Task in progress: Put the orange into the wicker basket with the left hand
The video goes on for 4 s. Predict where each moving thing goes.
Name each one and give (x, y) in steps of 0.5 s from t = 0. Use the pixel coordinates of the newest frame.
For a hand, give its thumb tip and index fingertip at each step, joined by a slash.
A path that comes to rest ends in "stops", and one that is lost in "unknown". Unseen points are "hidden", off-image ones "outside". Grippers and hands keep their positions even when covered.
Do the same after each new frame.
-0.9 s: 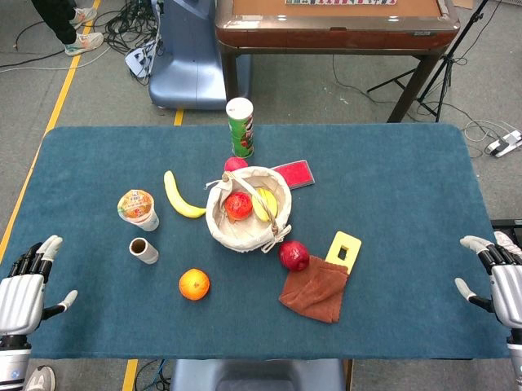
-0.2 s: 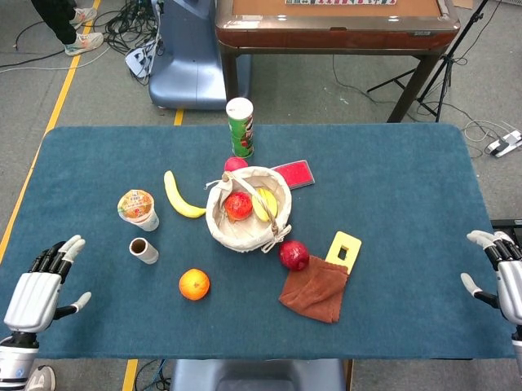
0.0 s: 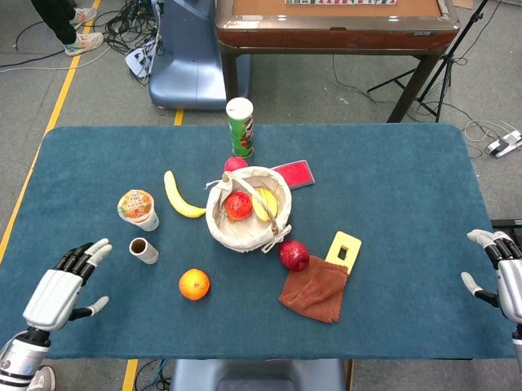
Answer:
orange: (194, 284) (194, 284) (194, 284) (194, 285) (196, 267) (209, 240) (230, 221) (242, 227) (244, 229)
left robot hand: (108, 298)/(111, 246) (164, 313)/(188, 270) (192, 312)/(222, 275) (188, 303)/(210, 272) (192, 283)/(207, 251) (207, 257)/(219, 221) (217, 239)/(229, 194) (189, 245)/(199, 198) (127, 267)/(126, 218)

